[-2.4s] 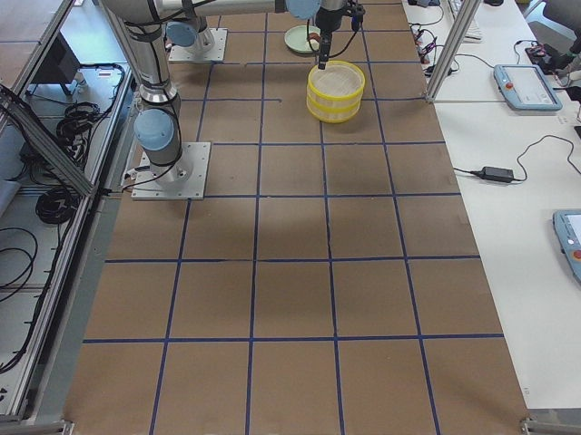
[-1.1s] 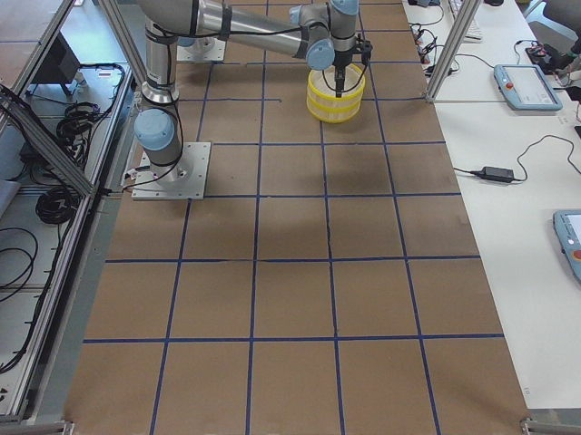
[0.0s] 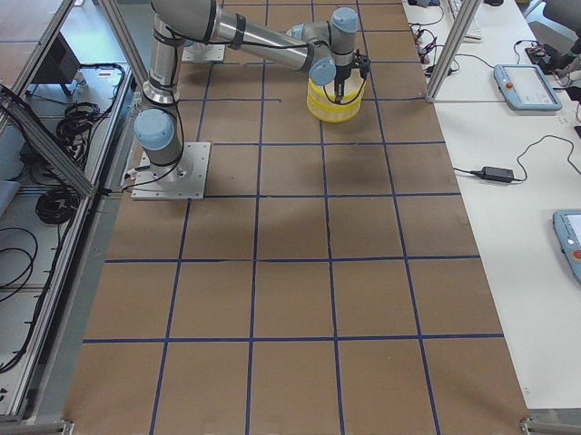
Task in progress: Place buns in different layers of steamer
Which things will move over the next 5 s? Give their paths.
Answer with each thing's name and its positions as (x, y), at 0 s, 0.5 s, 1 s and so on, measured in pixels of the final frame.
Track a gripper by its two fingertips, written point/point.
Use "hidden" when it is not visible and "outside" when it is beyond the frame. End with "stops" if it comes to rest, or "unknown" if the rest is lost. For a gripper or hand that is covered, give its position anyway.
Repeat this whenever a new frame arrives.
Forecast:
yellow steamer layer: (336, 85) (333, 84) (330, 84) (325, 85) (321, 87) stops
left gripper: (339, 102)/(339, 98) (335, 102)/(335, 98) (332, 102)/(332, 98) (326, 105)/(326, 102) (321, 109)/(321, 105) stops
right gripper: (306, 44)/(306, 38) (306, 43)/(306, 37) (307, 41)/(307, 35) (311, 41)/(311, 36) (315, 41)/(315, 36) (319, 45)/(319, 39) (324, 53)/(324, 47) (329, 61)/(329, 56) (332, 73)/(332, 67) (334, 84)/(334, 77) (335, 91)/(335, 84)

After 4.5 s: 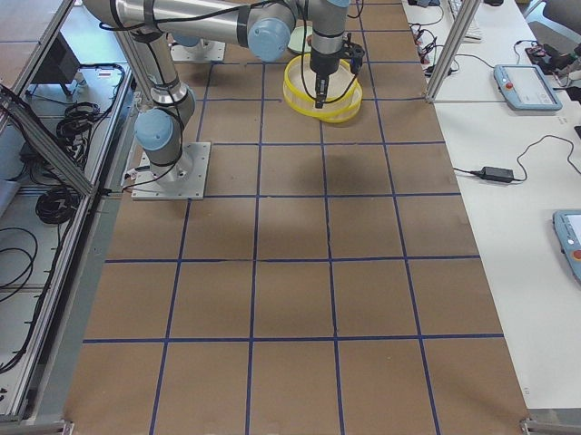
yellow steamer layer: (319, 86) (319, 86) (319, 86) (319, 85) (323, 84) (327, 82) (330, 81) (332, 80) stops
left gripper: (319, 108)/(319, 104) (319, 108)/(319, 104) (319, 107)/(319, 104) (319, 107)/(319, 103) (321, 104)/(321, 100) (324, 101)/(324, 97) (326, 98)/(326, 94) stops
right gripper: (334, 83)/(334, 77) (335, 91)/(335, 84) (335, 82)/(335, 75) (334, 72)/(334, 65) (330, 63)/(330, 56) (325, 54)/(325, 47) (321, 44)/(321, 38) (319, 41)/(319, 35) stops

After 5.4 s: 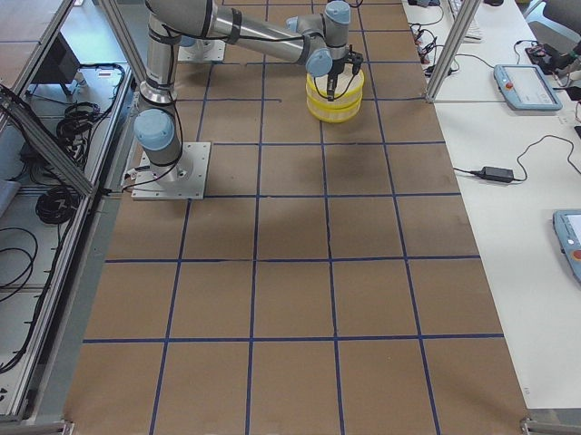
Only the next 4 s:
brown bun: hidden hidden hidden hidden hidden (338, 69) (336, 76) (335, 82) (335, 82)
left gripper: (330, 101)/(330, 98) (332, 101)/(332, 97) (333, 101)/(333, 96) (335, 101)/(335, 95) (336, 101)/(336, 94) (326, 90)/(326, 84) (320, 83)/(320, 76) stops
right gripper: (314, 40)/(314, 34) (314, 40)/(314, 34) (319, 42)/(319, 37) (324, 45)/(324, 40) (329, 48)/(329, 42) (335, 65)/(335, 59) (340, 67)/(340, 61) (339, 58)/(339, 52) (331, 49)/(331, 43)

